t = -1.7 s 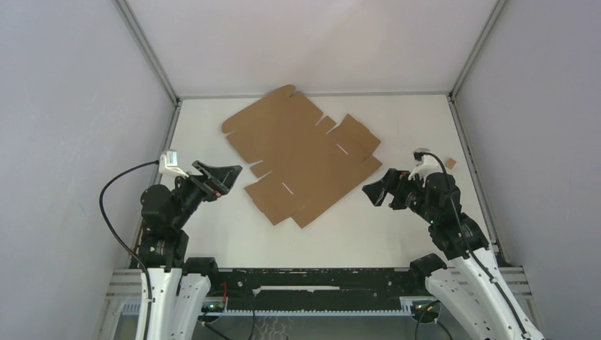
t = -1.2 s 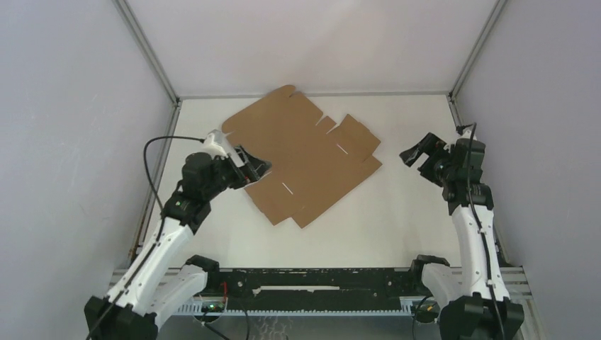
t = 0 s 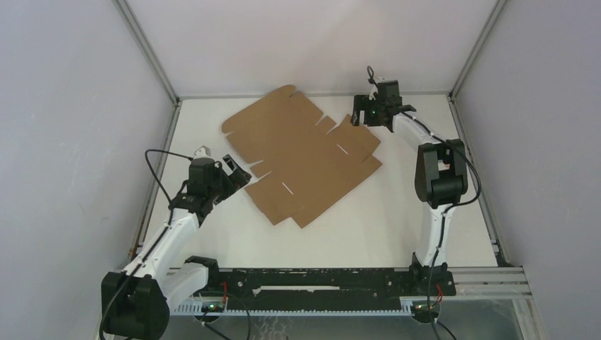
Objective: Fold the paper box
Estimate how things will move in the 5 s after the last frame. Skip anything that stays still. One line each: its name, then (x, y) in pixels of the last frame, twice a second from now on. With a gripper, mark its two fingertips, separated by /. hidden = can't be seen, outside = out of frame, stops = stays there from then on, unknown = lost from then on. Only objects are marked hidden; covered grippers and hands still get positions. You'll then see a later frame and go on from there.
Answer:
robot's left gripper: (229, 190)/(249, 176) (230, 192)/(249, 178) (229, 191)/(248, 177) (229, 191)/(248, 177) (228, 191)/(247, 177) (225, 191)/(244, 177) (228, 198)/(246, 184) (229, 200)/(247, 186) (231, 200)/(248, 186) (232, 201)/(249, 187) (239, 200)/(254, 186)
robot's right gripper: (353, 121)/(373, 120) (356, 124)/(376, 123) (359, 128)/(378, 129) (357, 132)/(372, 133) (357, 140)/(363, 140) (361, 158)/(363, 158) (363, 169)/(368, 170) (355, 161)/(376, 164) (349, 153)/(365, 156) (347, 161)/(347, 161) (362, 166)/(362, 166)

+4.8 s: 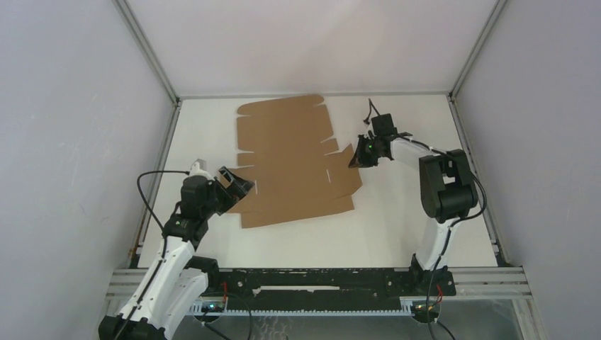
brown cardboard box blank: (291, 162) (314, 153) (313, 154) (311, 157) (309, 157) (307, 157) (305, 158) (303, 161) (300, 164) (297, 168) (298, 169)
robot's left gripper: (235, 197)/(251, 183) (238, 202)/(252, 186) (231, 189)/(247, 172) (234, 182)/(244, 172) (238, 175)/(244, 170) (245, 173)/(251, 168) (247, 169)/(253, 165) (258, 163)/(264, 159) (267, 163)/(272, 160) (256, 161)/(263, 157) (239, 143)/(240, 142)
robot's right gripper: (352, 165)/(352, 165) (372, 170)/(372, 170) (371, 171)/(371, 171) (372, 173)/(372, 173) (370, 173)/(370, 173) (365, 172)/(365, 172) (362, 170)/(362, 170) (357, 167)/(357, 167) (352, 167)/(352, 167) (358, 173)/(367, 175) (360, 143)/(361, 143)

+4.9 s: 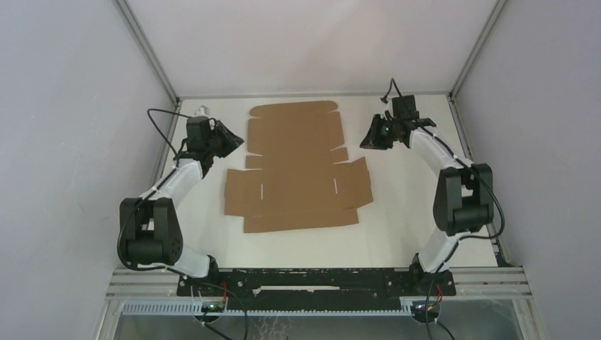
robot's left gripper: (238, 143)/(242, 141) (233, 155)/(233, 155) (233, 161)/(233, 161) (243, 156)/(243, 156) (238, 163)/(239, 163) (238, 160)/(240, 159) (239, 163)/(240, 163) (240, 162)/(242, 161) (247, 163)/(248, 162) (251, 163)/(252, 163) (256, 161)/(256, 161)
robot's right gripper: (362, 146)/(363, 146) (352, 144)/(352, 144) (358, 149)/(358, 149) (358, 154)/(358, 154) (358, 152)/(358, 152) (355, 150)/(355, 150) (354, 151)/(354, 151) stops

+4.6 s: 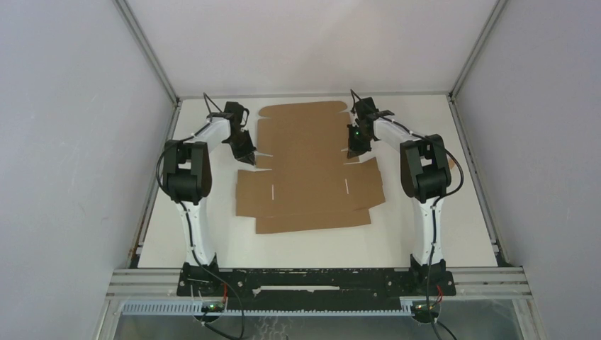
robot's left gripper: (254, 164)/(255, 163) (257, 160)/(257, 160) (258, 159)/(258, 159) (263, 159)/(263, 159) (268, 158)/(268, 158) (273, 155)/(273, 155) (276, 157)/(276, 157) (281, 158)/(281, 158) (283, 159)/(283, 159) (287, 161)/(288, 161) (289, 161)/(290, 161)
robot's right gripper: (349, 156)/(349, 156) (364, 148)/(364, 148) (371, 155)/(371, 155) (364, 156)/(364, 156) (359, 156)/(359, 156) (353, 153)/(353, 153) (345, 149)/(345, 149) (342, 149)/(342, 149) (339, 155)/(339, 155) stops

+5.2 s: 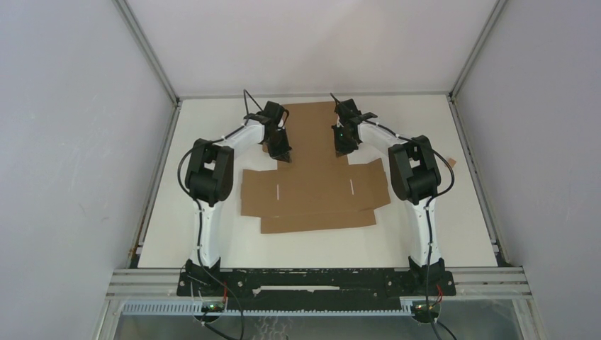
robot's left gripper: (290, 161)/(291, 161) (291, 162)/(292, 162) (291, 162)/(292, 162) (291, 162)/(292, 162) (286, 153)/(289, 152) (264, 138)/(270, 136) (241, 205)/(246, 202) (237, 223)/(240, 221) (241, 227)/(241, 227) (245, 222)/(245, 222) (251, 216)/(251, 216)
robot's right gripper: (338, 156)/(338, 156) (338, 156)/(338, 156) (338, 157)/(338, 157) (338, 157)/(338, 157) (336, 156)/(338, 156) (353, 142)/(358, 142) (375, 209)/(380, 210) (379, 220)/(381, 221) (375, 222)/(377, 223) (371, 221)/(372, 222) (370, 223)/(372, 223)

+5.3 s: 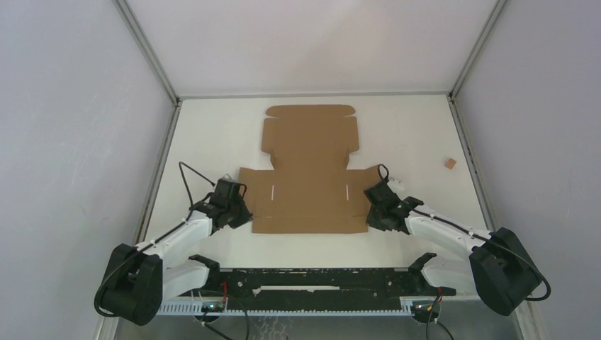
robot's left gripper: (250, 218)/(250, 218) (249, 224)/(249, 224) (248, 227)/(248, 227) (252, 216)/(252, 216) (251, 219)/(251, 219) (256, 213)/(256, 213) (264, 208)/(264, 208) (273, 211)/(273, 211) (279, 213)/(279, 213) (284, 212)/(284, 212) (285, 212)/(285, 212)
robot's right gripper: (370, 223)/(372, 223) (369, 222)/(370, 222) (367, 220)/(368, 221) (369, 216)/(371, 216) (363, 213)/(365, 214) (357, 212)/(359, 212) (350, 212)/(352, 213) (344, 211)/(346, 211) (339, 213)/(341, 213) (336, 213)/(338, 213) (334, 213)/(336, 213)

